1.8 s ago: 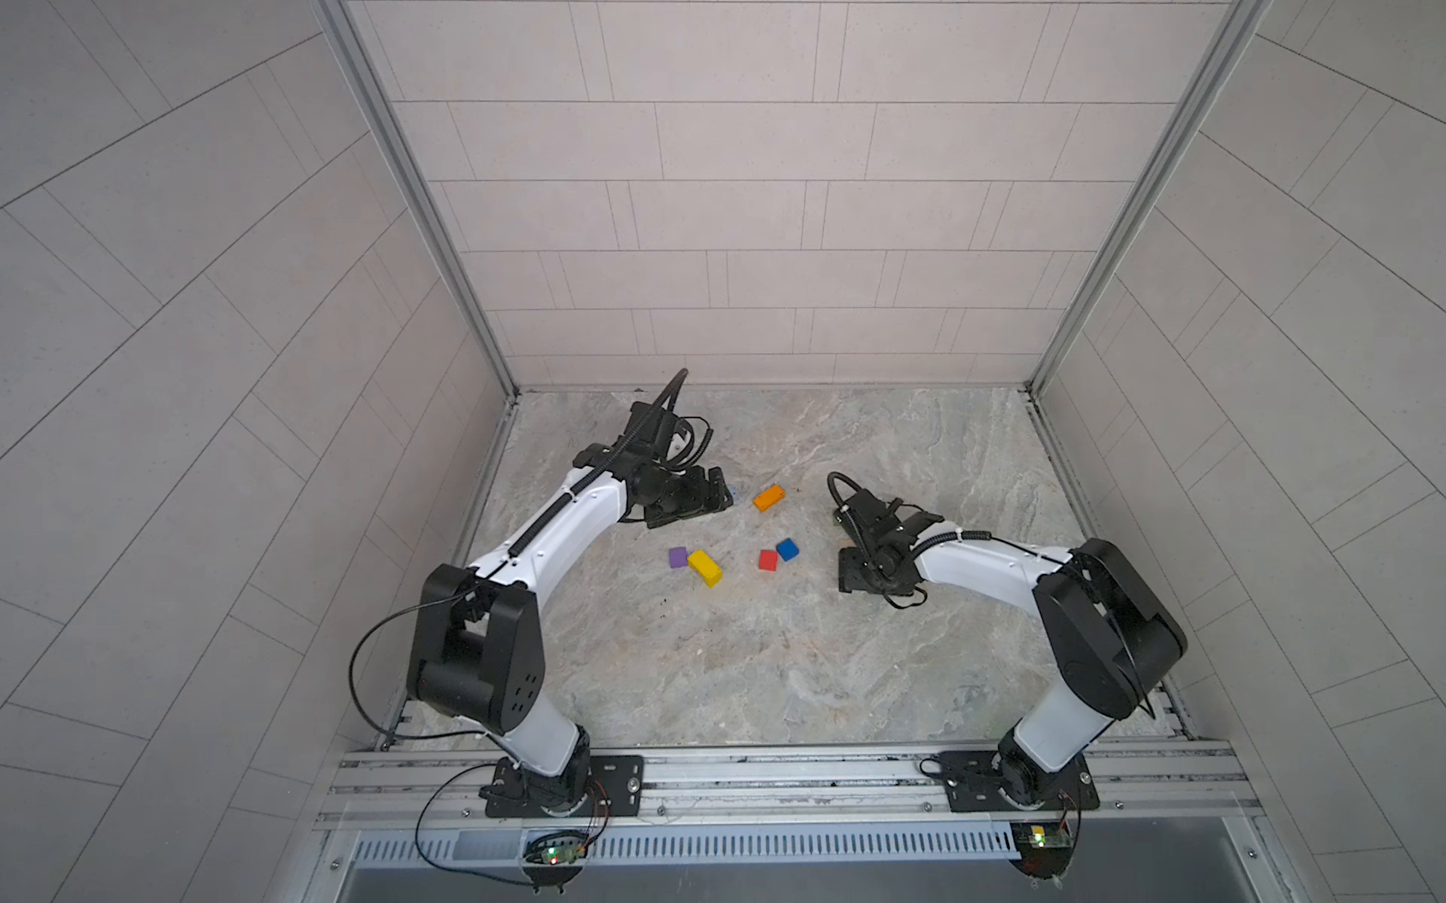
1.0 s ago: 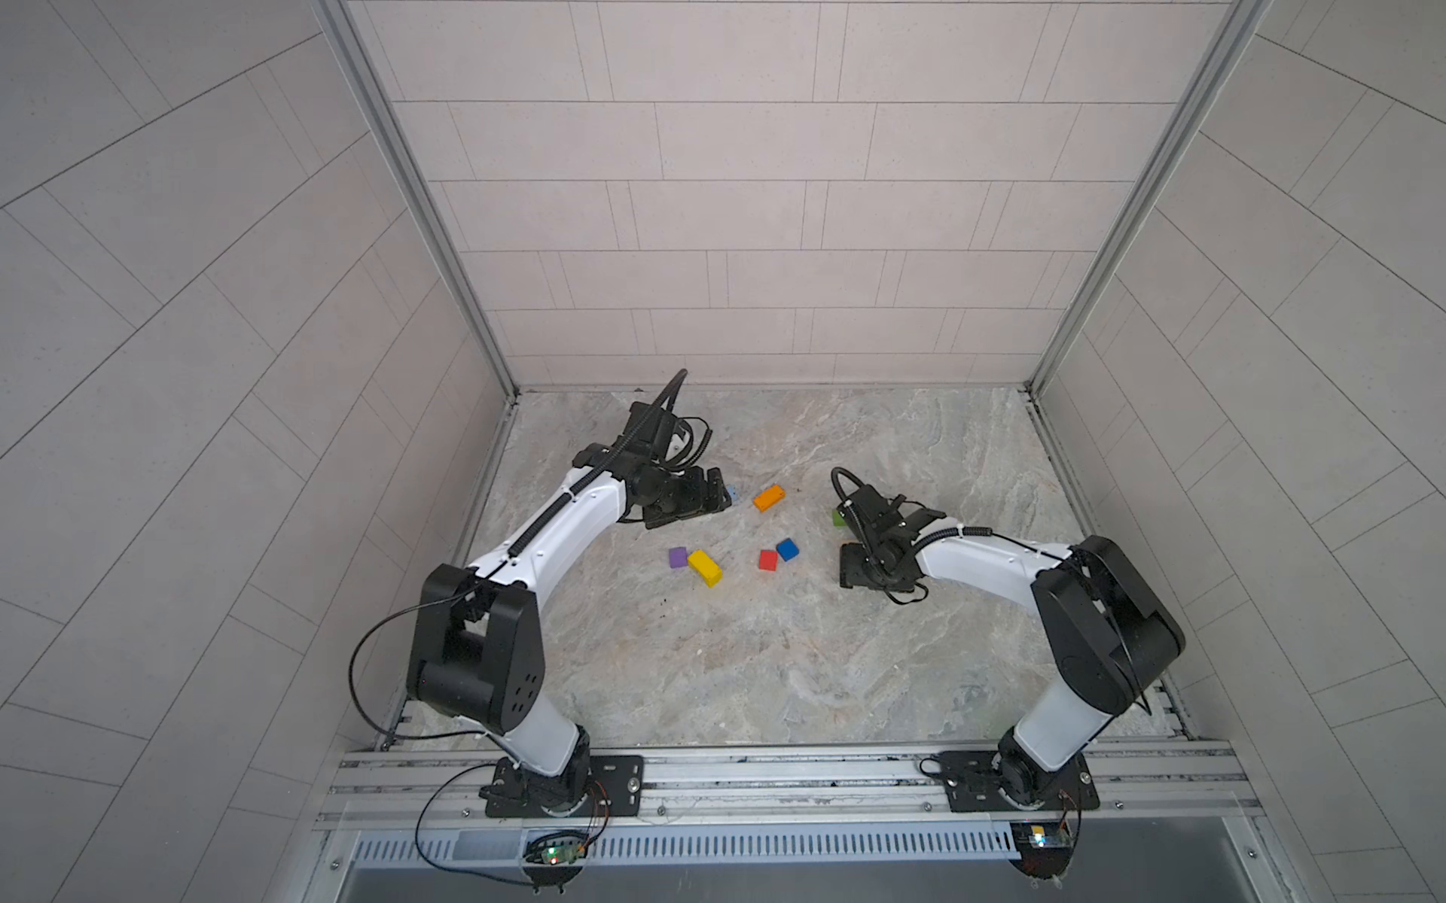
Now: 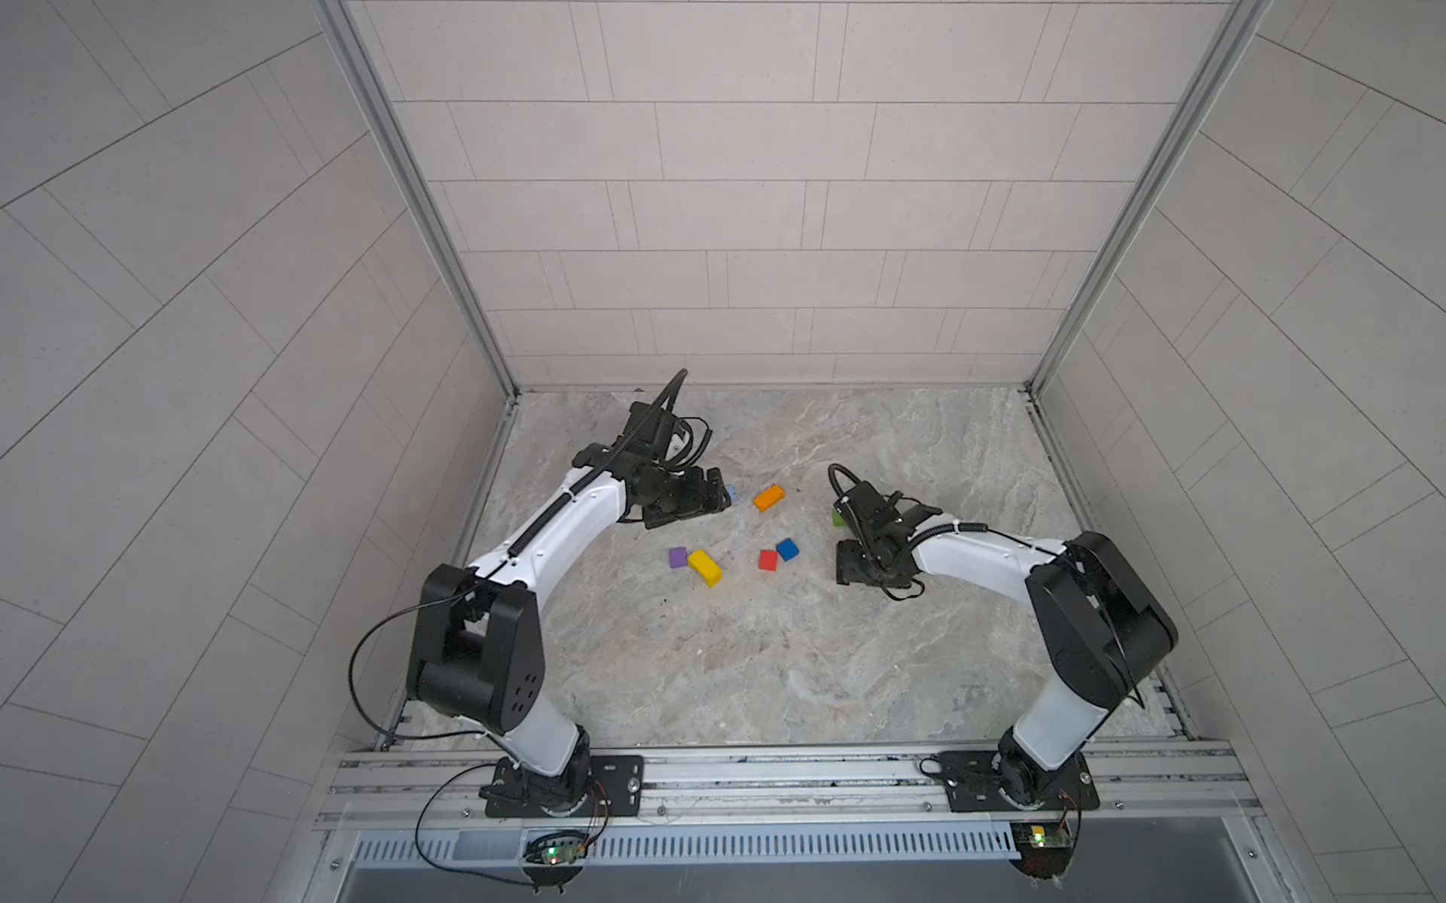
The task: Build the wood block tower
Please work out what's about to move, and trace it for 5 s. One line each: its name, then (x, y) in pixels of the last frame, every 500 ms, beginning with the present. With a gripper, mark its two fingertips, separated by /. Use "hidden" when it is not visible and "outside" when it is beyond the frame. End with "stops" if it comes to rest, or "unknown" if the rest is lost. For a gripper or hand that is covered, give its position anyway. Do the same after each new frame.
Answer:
right gripper: (838, 582)/(841, 546) (835, 582)/(836, 545) (833, 581)/(833, 543) (831, 571)/(828, 532) (828, 550)/(818, 512) (836, 541)/(825, 507) (838, 531)/(827, 500) (844, 521)/(834, 489) stops

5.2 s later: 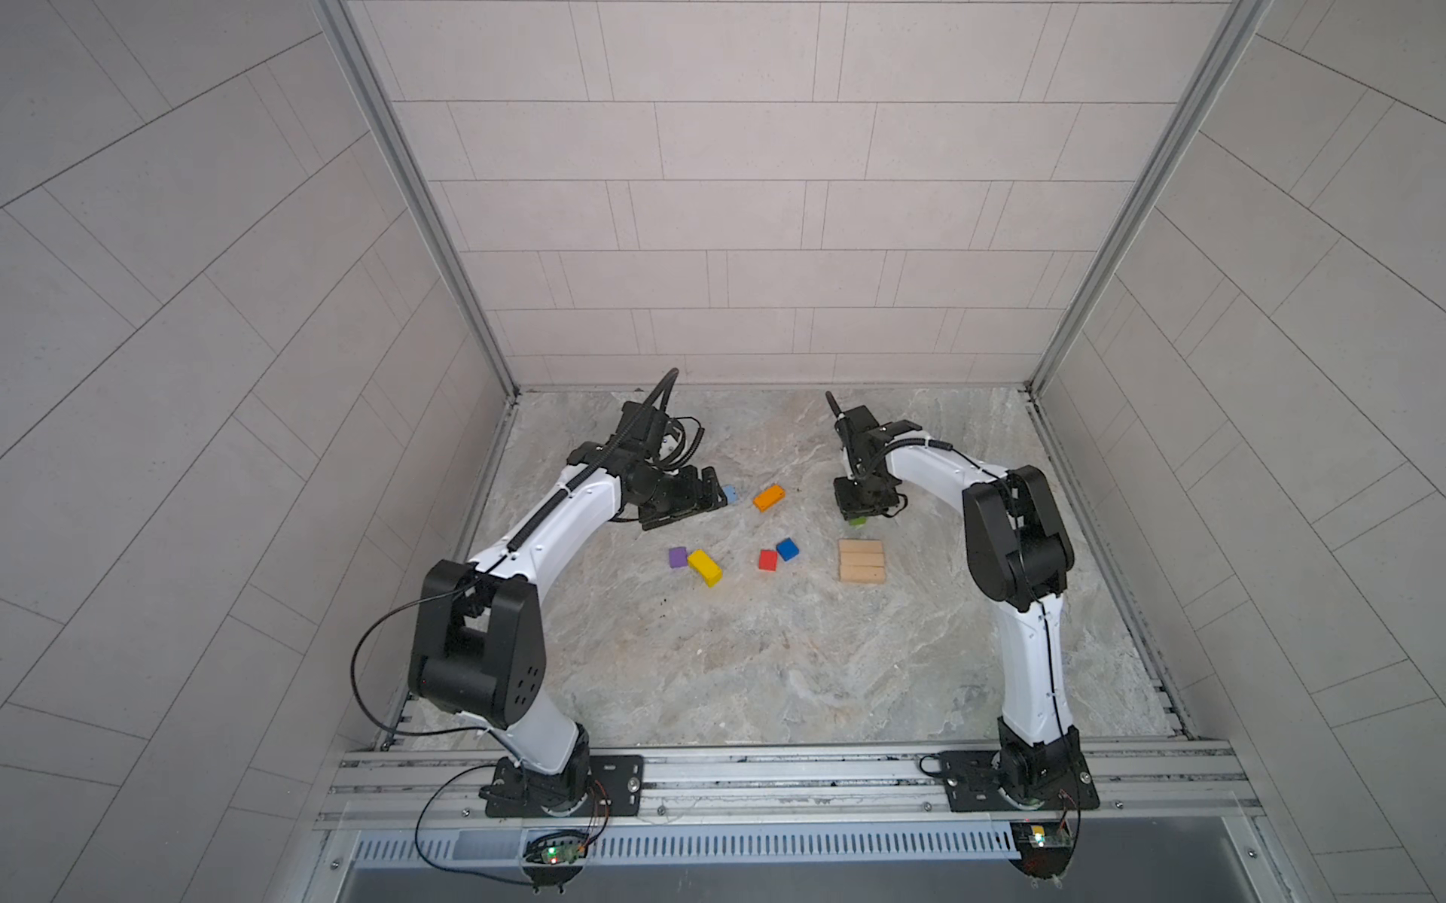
green block: (859, 510) (872, 508) hidden hidden hidden hidden hidden hidden hidden hidden (870, 558)
right gripper: (847, 517)/(841, 490) (863, 515)/(859, 488) (880, 546)/(875, 519) (869, 560)/(867, 533) (861, 562)/(859, 535) stops

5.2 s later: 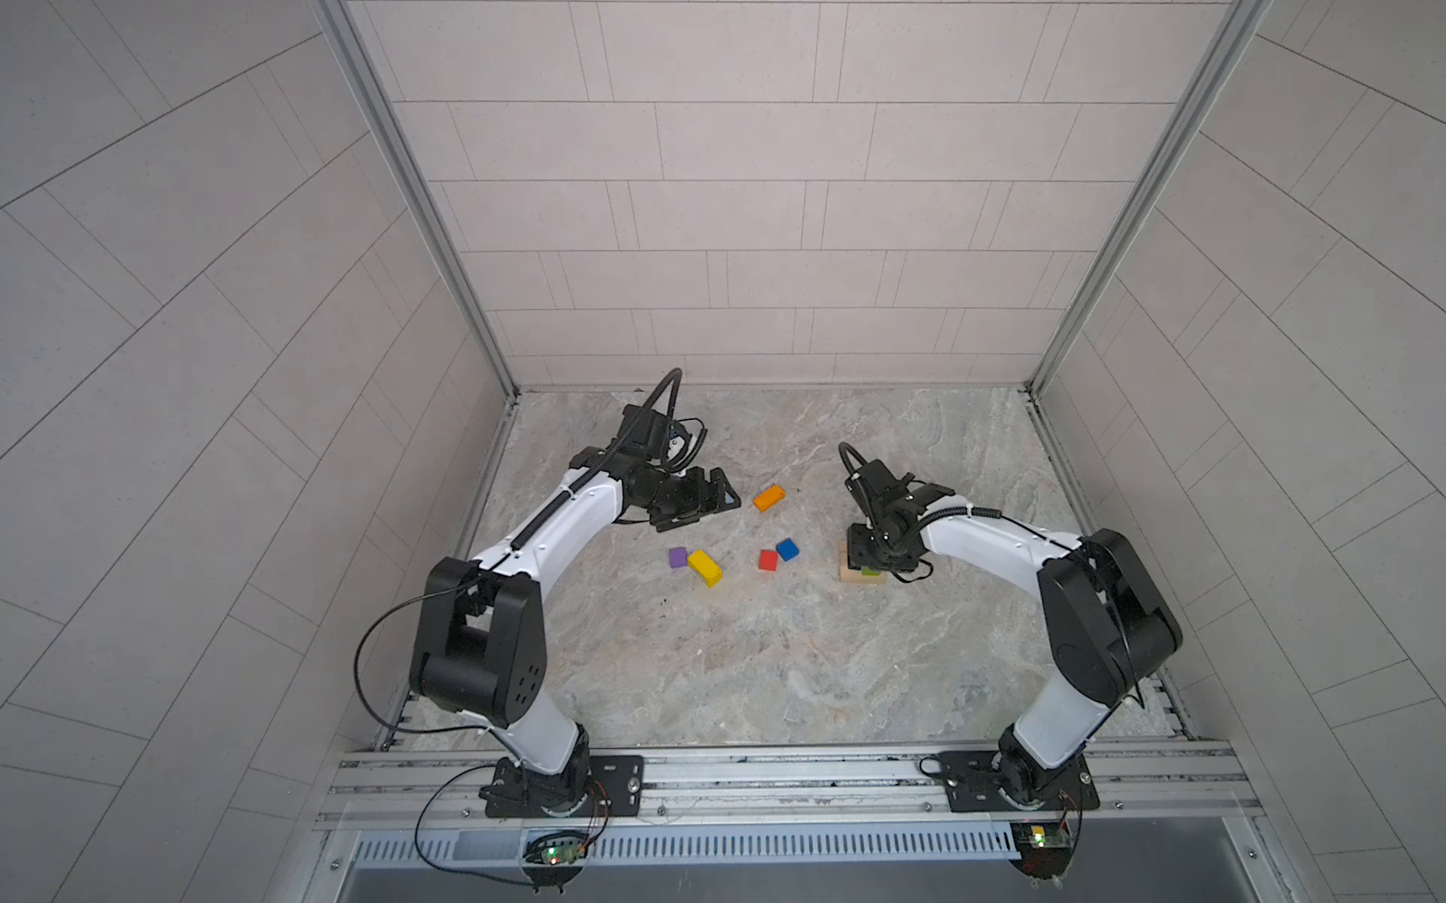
orange block: (768, 497) (768, 497) (768, 497) (768, 497) (768, 497) (770, 497) (774, 498) (778, 499) (799, 511) (825, 527) (841, 535)
left gripper: (721, 472)/(739, 501) (753, 469)/(758, 502) (778, 469)/(769, 501) (786, 475)/(774, 504) (791, 482)/(778, 507) (792, 486)/(781, 507) (791, 487)/(784, 504) (789, 487)/(787, 502) (804, 499)/(808, 514) (826, 513)/(834, 529) (839, 521)/(850, 537)
right gripper: (852, 567)/(850, 531) (860, 548)/(864, 513) (881, 557)/(887, 523) (891, 562)/(899, 528) stops

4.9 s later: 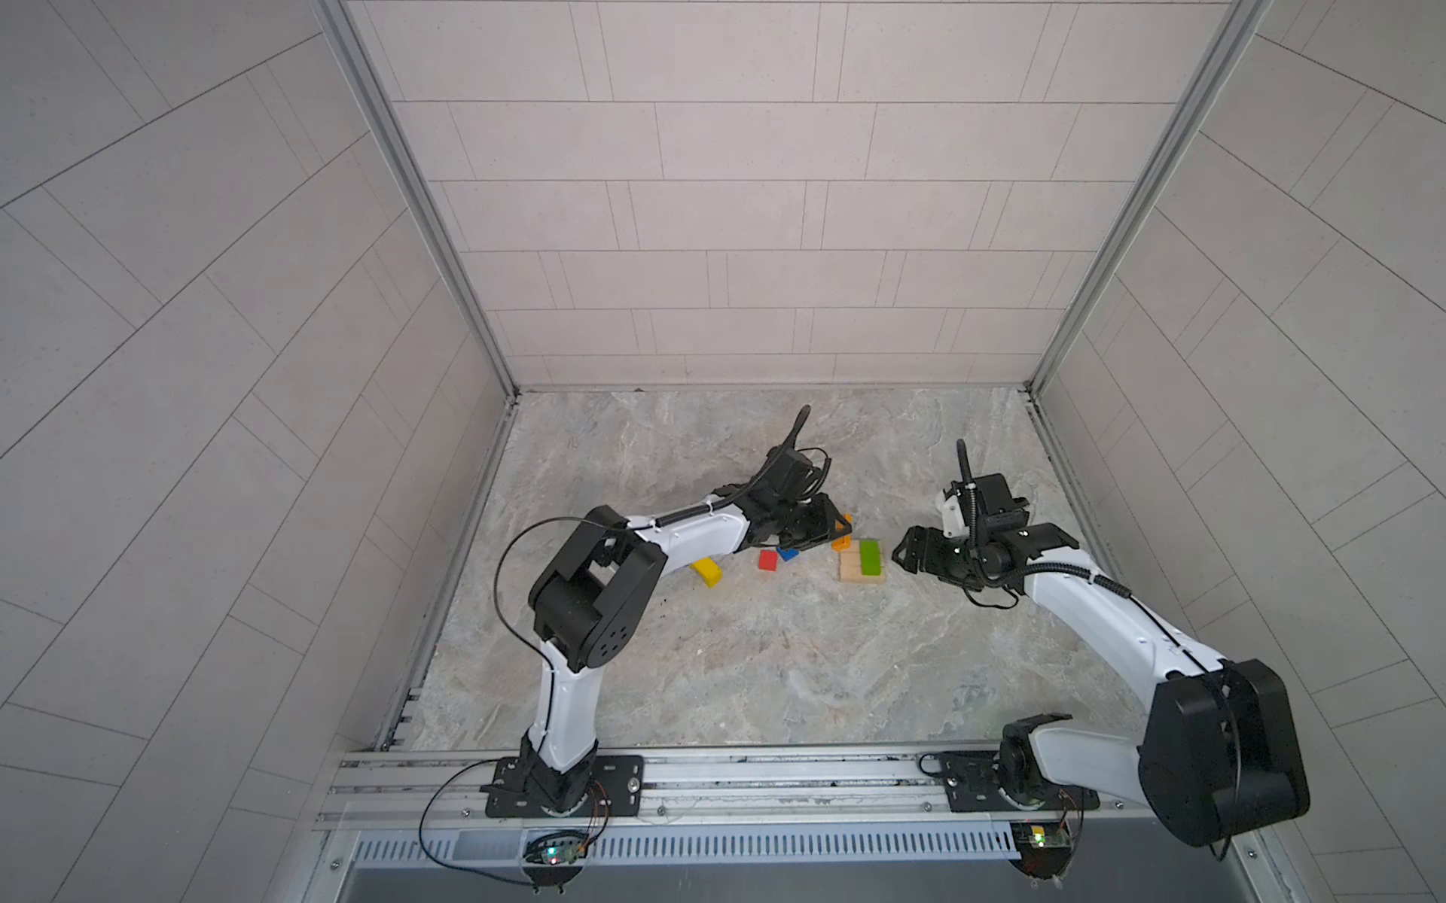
left gripper: (838, 519)/(850, 535) (843, 531)/(854, 546) (847, 537)/(859, 551) (847, 540)/(859, 553) (847, 540)/(859, 553) (847, 540)/(859, 553) (849, 538)/(860, 553) (843, 529)/(852, 552) (828, 515)/(832, 549) (836, 526)/(836, 560) (843, 531)/(843, 564)

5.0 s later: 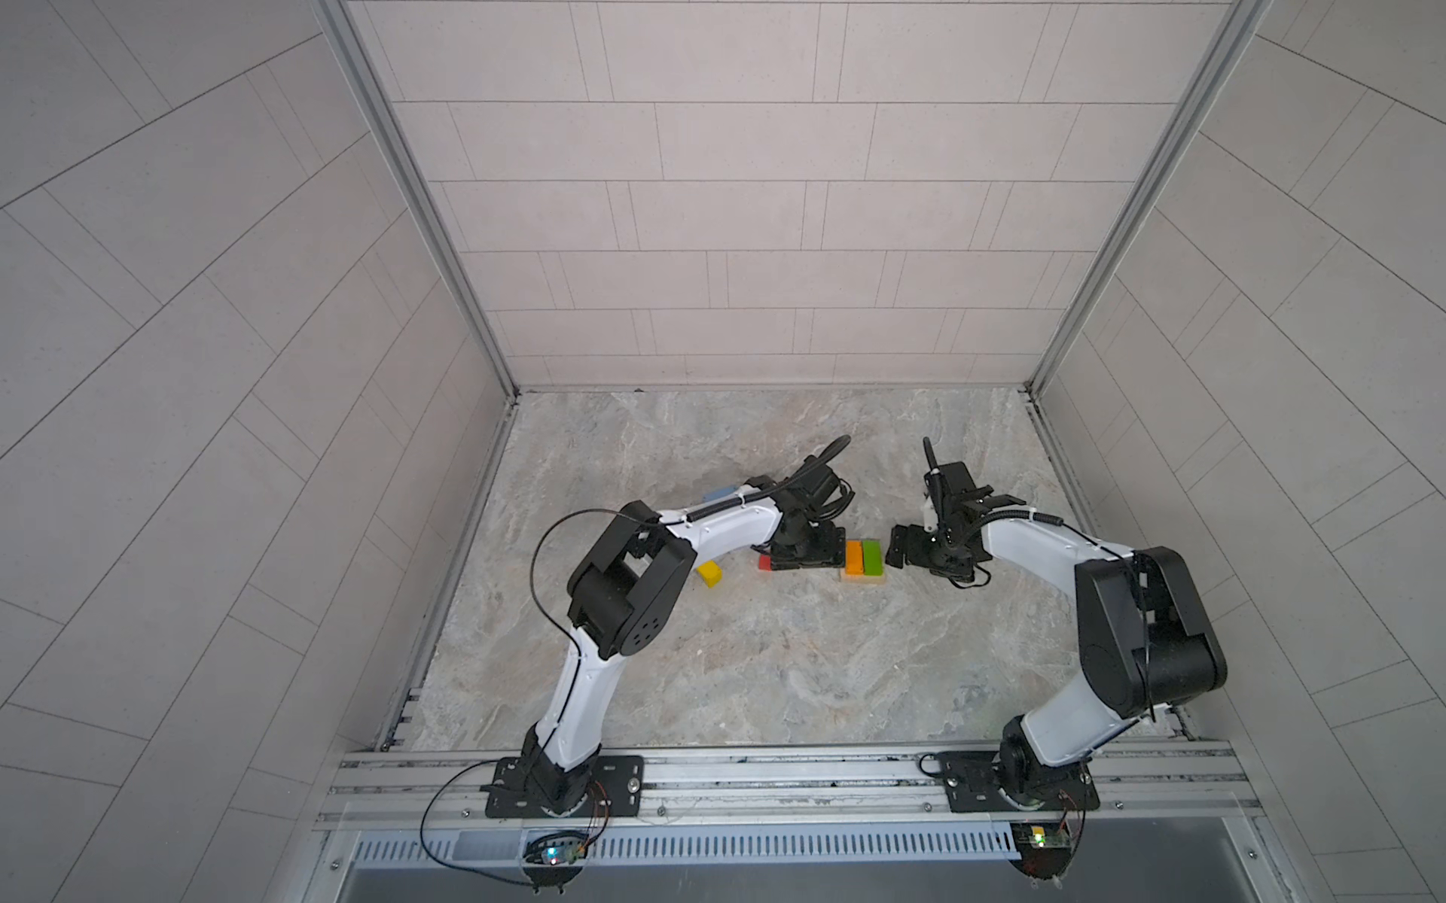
left gripper: (843, 531)/(843, 564) (845, 532)/(845, 566) (844, 532)/(844, 566) (843, 531)/(843, 564) (828, 497)/(828, 533) (751, 473)/(755, 509) (690, 463)/(702, 499) (662, 466)/(683, 498) (651, 461)/(673, 492) stops
right gripper: (888, 562)/(895, 528) (884, 562)/(891, 528) (884, 561)/(891, 527) (886, 560)/(892, 526) (890, 543)/(897, 507) (844, 556)/(848, 520) (799, 578)/(787, 540) (744, 594)/(730, 556) (715, 594)/(700, 559) stops

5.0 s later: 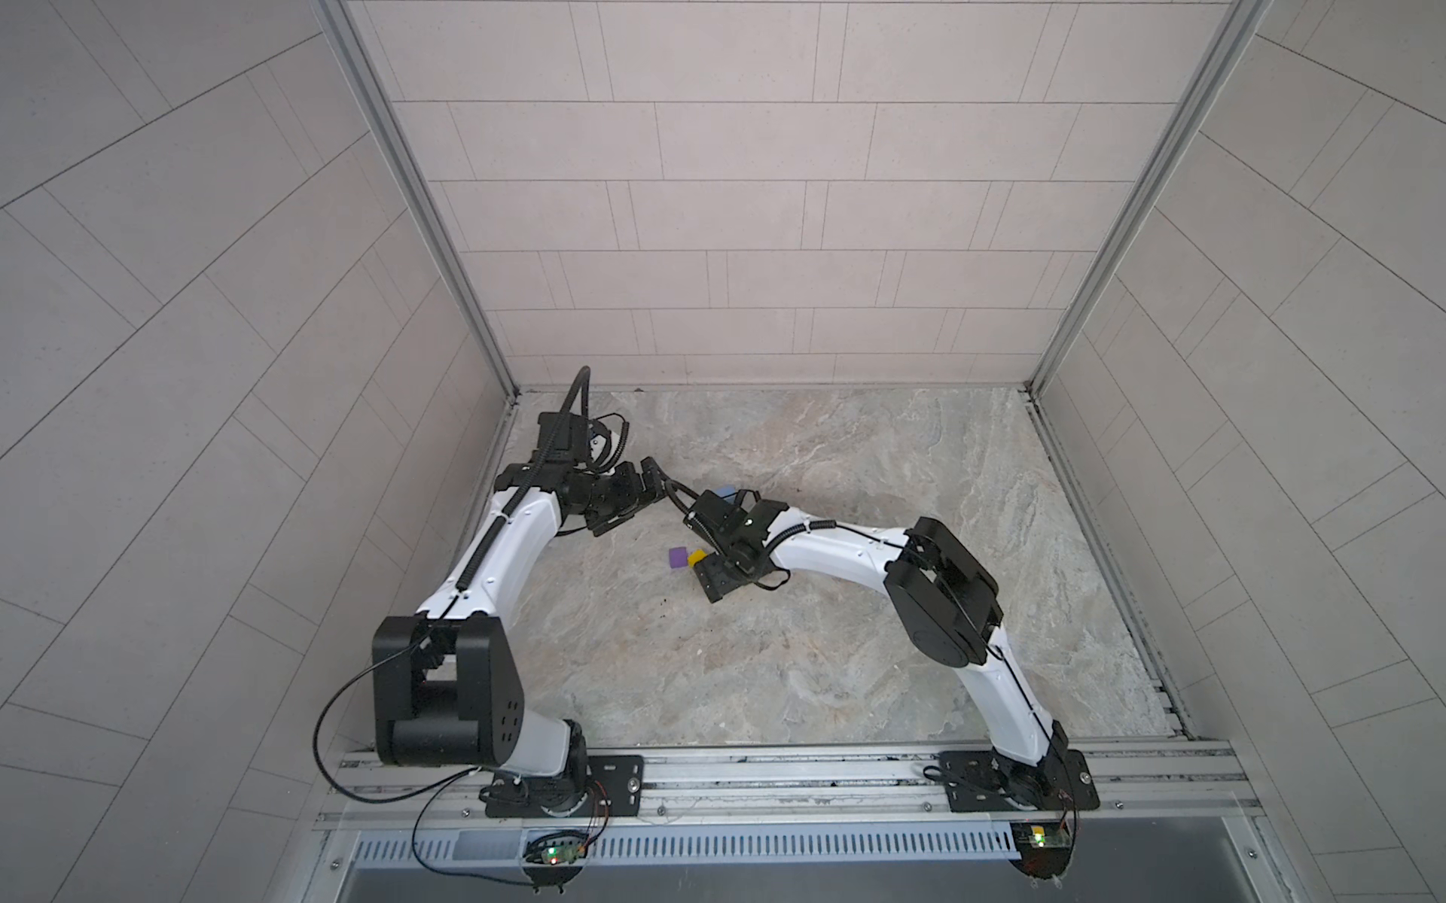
right gripper: (712, 598)/(696, 567) (719, 589)/(705, 555) (716, 574)/(706, 539) (707, 562)/(697, 525) (692, 561)/(684, 522) (688, 569)/(681, 532) (693, 569)/(686, 534) (705, 566)/(697, 532) (720, 561)/(711, 527) (757, 540)/(751, 506) (793, 543)/(790, 510)

